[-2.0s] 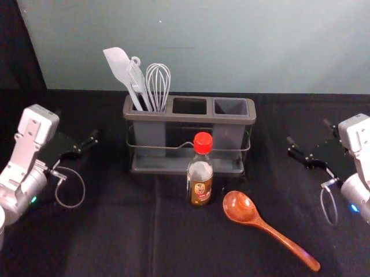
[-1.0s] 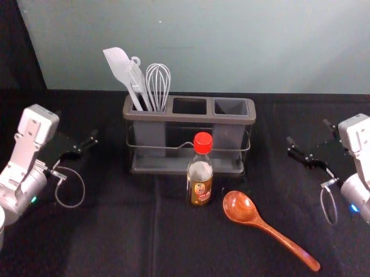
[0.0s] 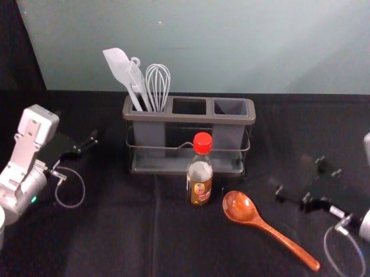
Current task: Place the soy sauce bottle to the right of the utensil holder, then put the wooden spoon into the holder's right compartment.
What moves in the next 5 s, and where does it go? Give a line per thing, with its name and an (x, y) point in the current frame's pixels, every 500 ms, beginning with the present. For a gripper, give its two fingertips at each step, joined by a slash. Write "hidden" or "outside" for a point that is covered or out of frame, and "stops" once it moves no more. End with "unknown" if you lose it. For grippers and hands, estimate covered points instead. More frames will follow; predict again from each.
wooden spoon: (266, 227) (266, 227) (266, 227) (266, 227) (266, 227) (266, 227) (266, 227) (265, 224) (267, 162) (266, 85) (248, 49)
robot's right gripper: (271, 185)/(301, 162) (240, 220)/(265, 197) (231, 222)/(254, 198) (227, 224)/(249, 198) (227, 224)/(249, 198) (227, 224)/(249, 198) (228, 221)/(247, 200) (228, 219)/(246, 196) (230, 148)/(255, 121) (244, 54)/(279, 31) (217, 18)/(246, 4)

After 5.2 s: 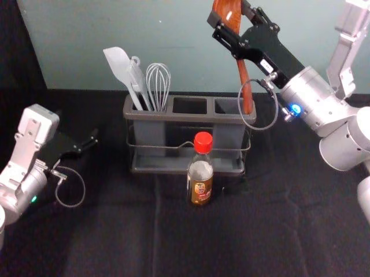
wooden spoon: (237, 46) (230, 50) (226, 68) (222, 87) (222, 98) (223, 104) stops
robot's right gripper: (210, 19)/(237, 7) (203, 22)/(227, 10) (200, 35)/(223, 24) (199, 63)/(221, 51) (204, 77)/(225, 64) (212, 84)/(233, 72) (211, 85)/(234, 72) (210, 86)/(236, 71) (219, 74)/(247, 57) (242, 68)/(272, 52) (259, 104)/(289, 90)

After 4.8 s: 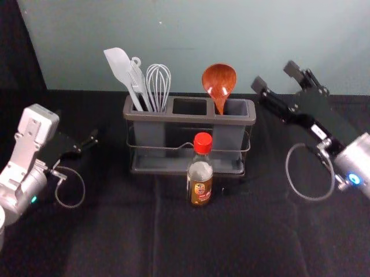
robot's right gripper: (255, 85)/(286, 69) (252, 134)/(280, 120) (219, 163)/(245, 146) (210, 166)/(238, 145) (202, 159)/(230, 136) (184, 150)/(211, 126) (177, 150)/(204, 125) (174, 153)/(201, 128) (174, 153)/(201, 127) (179, 147)/(196, 131) (183, 144)/(193, 135)

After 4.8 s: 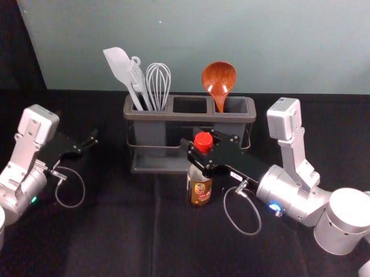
soy sauce bottle with red cap: (201, 171) (202, 171) (221, 174) (264, 169) (291, 161) (295, 152) (292, 147) (287, 143) (283, 139) (281, 139) (279, 141)
robot's right gripper: (183, 144)/(193, 135) (184, 144)/(194, 134) (204, 146)/(215, 135) (257, 142)/(269, 133) (284, 128)/(297, 120) (288, 121)/(300, 115) (285, 113)/(297, 107) (283, 109)/(295, 103) (276, 108)/(288, 102) (272, 113)/(283, 107) (271, 114)/(282, 108)

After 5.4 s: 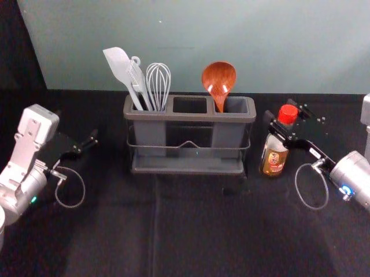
robot's right gripper: (267, 116)/(286, 105) (262, 119)/(292, 103) (267, 105)/(299, 86) (277, 104)/(314, 83) (277, 139)/(317, 121) (287, 172)/(326, 162) (285, 185)/(322, 179) (286, 181)/(322, 176) stops

